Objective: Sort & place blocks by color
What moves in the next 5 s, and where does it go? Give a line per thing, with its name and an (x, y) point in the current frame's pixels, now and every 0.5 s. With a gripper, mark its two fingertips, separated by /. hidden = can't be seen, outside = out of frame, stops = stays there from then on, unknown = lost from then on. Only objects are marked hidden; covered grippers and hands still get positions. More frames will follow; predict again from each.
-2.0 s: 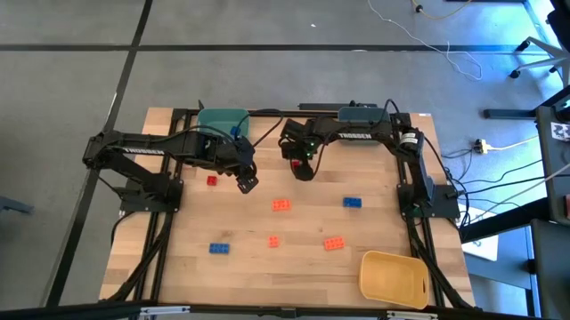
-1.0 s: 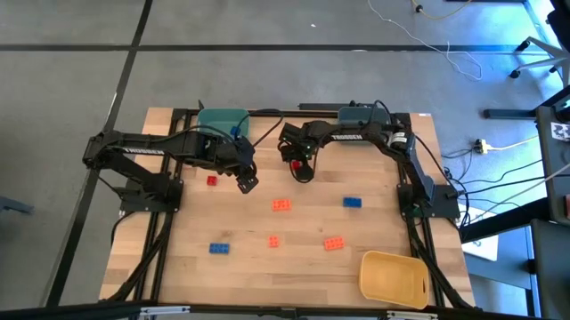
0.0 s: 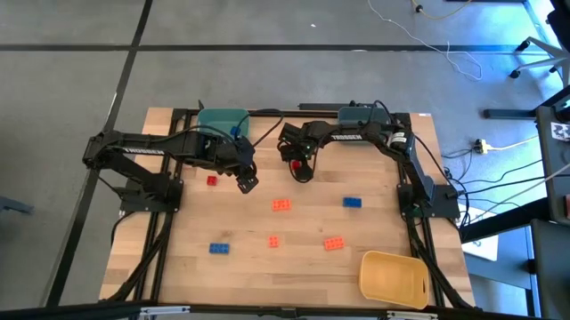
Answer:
robot's left gripper: (247, 163)/(254, 172) (247, 163)/(254, 173) (248, 164)/(254, 175) (248, 165)/(254, 176) (248, 169)/(253, 181) (247, 167)/(251, 179) (249, 167)/(253, 179) (272, 171)/(273, 185) (285, 171)/(286, 184) stops
robot's right gripper: (296, 174)/(294, 159) (295, 170)/(295, 162) (299, 174)/(299, 168) (307, 183)/(307, 176) (320, 183)/(320, 175) (321, 179)/(321, 171) (340, 183)/(343, 176) (378, 215)/(385, 210) (400, 245)/(408, 240) (397, 264)/(405, 260) (385, 269)/(392, 265)

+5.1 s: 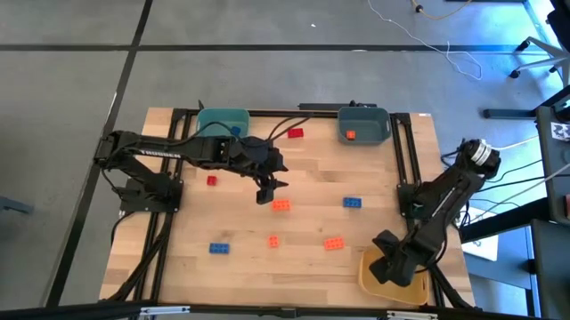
robot's left gripper: (288, 171)/(289, 184) (289, 170)/(289, 183) (289, 170)/(289, 183) (288, 170)/(289, 183) (288, 171)/(289, 185) (288, 172)/(288, 185) (272, 180)/(271, 193) (270, 165)/(271, 178) (280, 190)/(279, 202) (283, 195)/(283, 207) (284, 197)/(284, 208)
robot's right gripper: (385, 268)/(391, 264) (383, 272)/(390, 265) (384, 275)/(392, 268) (392, 270)/(401, 262) (384, 248)/(391, 240) (366, 230)/(370, 220) (353, 216)/(356, 206) (345, 199)/(349, 190) (344, 194)/(347, 185) (344, 189)/(346, 180) (344, 189)/(346, 180)

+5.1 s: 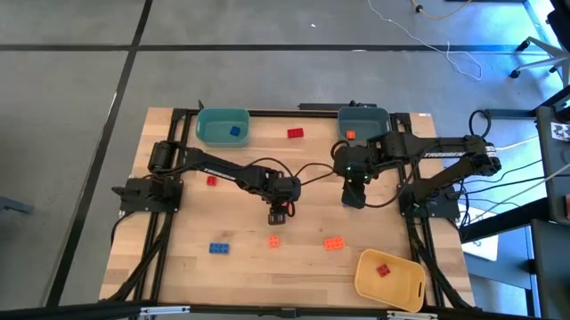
long orange block: (281, 204) (281, 204) (282, 204) (283, 204) (290, 193) (305, 176) (313, 181) (317, 177) (316, 177) (318, 176) (320, 175)
robot's left gripper: (284, 198)/(284, 209) (282, 199)/(283, 210) (283, 198)/(284, 209) (283, 201)/(283, 208) (291, 194)/(292, 201) (307, 172)/(308, 179) (318, 180)/(317, 186) (322, 175)/(321, 180) (322, 175)/(321, 180) (322, 176)/(322, 181) (326, 172)/(325, 177)
robot's right gripper: (344, 189)/(346, 180) (344, 189)/(346, 180) (344, 189)/(346, 180) (344, 189)/(346, 180) (344, 190)/(345, 180) (347, 190)/(345, 180) (333, 180)/(330, 170) (329, 180)/(326, 170) stops

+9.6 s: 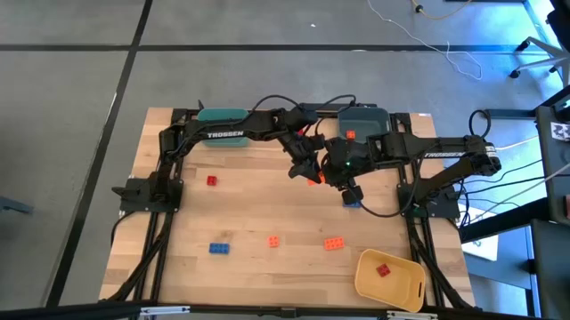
long orange block: (318, 179) (318, 179) (318, 180) (313, 177) hidden (302, 164) stops
robot's left gripper: (323, 178)/(322, 182) (324, 178)/(322, 182) (325, 176)/(324, 183) (323, 175)/(321, 182) (302, 175)/(303, 183) (296, 167)/(296, 177) (305, 162)/(306, 173) (305, 152)/(307, 163) (305, 155)/(308, 165) (301, 159)/(303, 170) (302, 160)/(304, 171)
robot's right gripper: (325, 182)/(321, 170) (324, 182)/(321, 173) (323, 181)/(321, 173) (324, 179)/(324, 178) (325, 175)/(325, 173) (324, 168)/(324, 166) (328, 168)/(328, 167) stops

